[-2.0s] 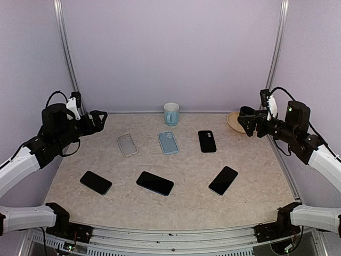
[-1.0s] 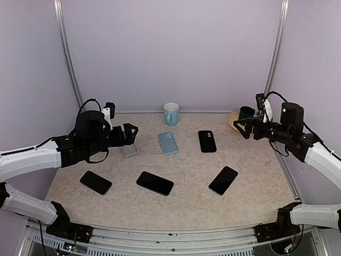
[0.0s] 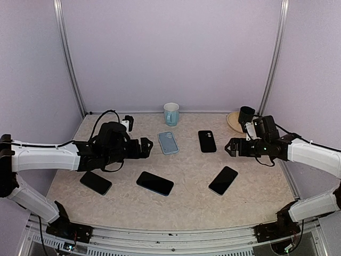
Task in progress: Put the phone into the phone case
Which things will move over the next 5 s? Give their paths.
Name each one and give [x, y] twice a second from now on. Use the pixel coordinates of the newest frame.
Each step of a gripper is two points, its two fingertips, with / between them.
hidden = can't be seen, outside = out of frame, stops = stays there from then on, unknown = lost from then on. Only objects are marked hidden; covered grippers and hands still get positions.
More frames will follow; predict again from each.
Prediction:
black phone with silver edge: [223, 180] [223, 180] [223, 180] [223, 180] [222, 180] [218, 177] [212, 175] [207, 174] stops
robot's left gripper: [132, 144]/[152, 144] [134, 144]/[155, 144] [135, 144]/[156, 144] [137, 145]/[157, 146] [137, 145]/[157, 145] [137, 147]/[157, 146] [136, 148]/[156, 148] [135, 149]/[155, 149] [135, 149]/[155, 149] [136, 149]/[156, 149] [145, 150]/[164, 151]
robot's right gripper: [225, 148]/[243, 149] [223, 165]/[241, 167] [223, 171]/[241, 174] [221, 175]/[240, 178] [217, 176]/[235, 179] [209, 171]/[227, 172] [199, 170]/[218, 167] [193, 173]/[210, 166] [196, 175]/[212, 168] [198, 175]/[211, 168] [200, 175]/[212, 167]

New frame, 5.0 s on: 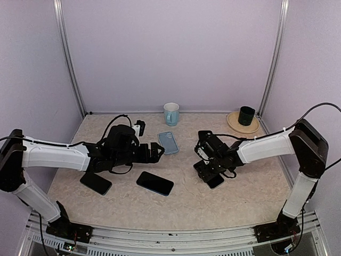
black phone with silver edge: [209, 174] [206, 169] [204, 164] [198, 165] [196, 167] [193, 165] [179, 155] [161, 139] [152, 136] [151, 140] [151, 140]
robot's left gripper: [145, 150]/[164, 150] [161, 150]/[177, 153] [176, 154]/[189, 157] [182, 158]/[192, 159] [186, 162]/[190, 162] [188, 163]/[189, 164] [167, 150]/[168, 150] [150, 139]/[151, 139] [141, 137]/[142, 137] [140, 141]/[142, 141] [140, 142]/[142, 141]
robot's right gripper: [200, 175]/[212, 167] [201, 168]/[213, 159] [198, 169]/[209, 156] [191, 173]/[201, 158] [191, 174]/[201, 158] [190, 174]/[203, 156] [189, 159]/[207, 141] [198, 140]/[216, 133] [196, 141]/[212, 137] [194, 141]/[208, 138] [194, 144]/[206, 142]

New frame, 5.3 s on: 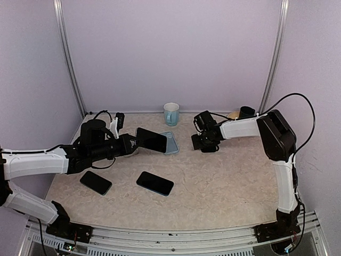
black phone with silver edge: [151, 140] [151, 140] [152, 140] [152, 141] [152, 141] [151, 142] [151, 143] [151, 144] [154, 143] [157, 142] [166, 138]
black phone case: [207, 141] [207, 141] [203, 146] [198, 154] [192, 162] [190, 166] [191, 170] stops
robot's left gripper: [140, 141]/[142, 141] [141, 141]/[142, 140] [141, 141]/[142, 141] [141, 141]/[142, 141] [141, 142]/[142, 142] [141, 143]/[142, 143] [141, 143]/[142, 143] [141, 144]/[142, 144] [142, 144]/[143, 144] [145, 142]/[146, 142] [153, 139]/[154, 139]
robot's right gripper: [195, 144]/[204, 142] [198, 144]/[200, 144] [200, 151]/[200, 151] [196, 164]/[196, 164] [193, 169]/[193, 169] [191, 174]/[191, 174] [192, 181]/[193, 180] [195, 180]/[198, 174] [195, 176]/[204, 161] [198, 152]/[215, 138] [198, 141]/[213, 135]

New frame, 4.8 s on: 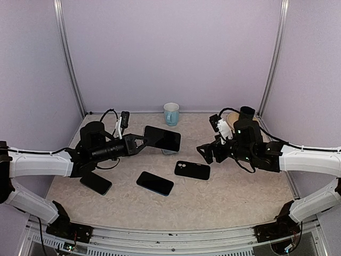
black phone with silver edge: [162, 139] [172, 138] [178, 140] [183, 141] [185, 141] [187, 141] [189, 139] [193, 141] [195, 142] stops
robot's left gripper: [149, 140]/[150, 140] [158, 139]/[158, 139] [163, 141]/[163, 141] [171, 143]/[171, 142] [171, 142]/[172, 142] [172, 142]/[172, 142] [175, 138]/[175, 138] [178, 142]/[179, 142] stops
robot's right gripper: [198, 148]/[216, 138] [194, 142]/[206, 140] [189, 141]/[197, 142] [188, 141]/[194, 143] [201, 135]/[210, 135] [208, 130]/[221, 136] [197, 141]/[207, 144] [195, 141]/[200, 144] [193, 144]/[198, 146] [194, 146]/[196, 147] [197, 145]/[197, 145]

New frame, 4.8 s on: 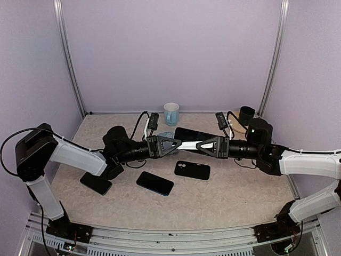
black phone with silver edge: [197, 142] [197, 145] [200, 150] [203, 152] [204, 152] [202, 154] [200, 158] [199, 161] [198, 163] stops
robot's left gripper: [180, 143]/[180, 142] [178, 140]/[179, 139] [167, 142]/[173, 138] [149, 131]/[167, 130] [124, 121]/[144, 116] [132, 132]/[150, 129] [146, 141]/[163, 142] [158, 151]/[173, 152] [163, 159]/[176, 159] [168, 161]/[181, 161] [169, 165]/[183, 164]
robot's right gripper: [196, 146]/[197, 146] [197, 147]/[198, 147] [199, 153]/[199, 153] [202, 154]/[203, 154] [203, 154]/[204, 154] [203, 160]/[204, 160] [203, 158]/[204, 159] [199, 163]/[199, 164] [198, 166]/[199, 166] stops

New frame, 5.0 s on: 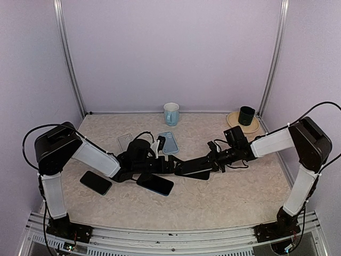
robot's left gripper: [169, 165]/[183, 164] [171, 167]/[185, 166] [172, 168]/[186, 167] [175, 169]/[189, 168] [175, 169]/[189, 168] [176, 169]/[190, 167] [176, 168]/[190, 167] [176, 168]/[190, 167] [175, 168]/[189, 167] [178, 170]/[190, 168] [181, 170]/[190, 169]

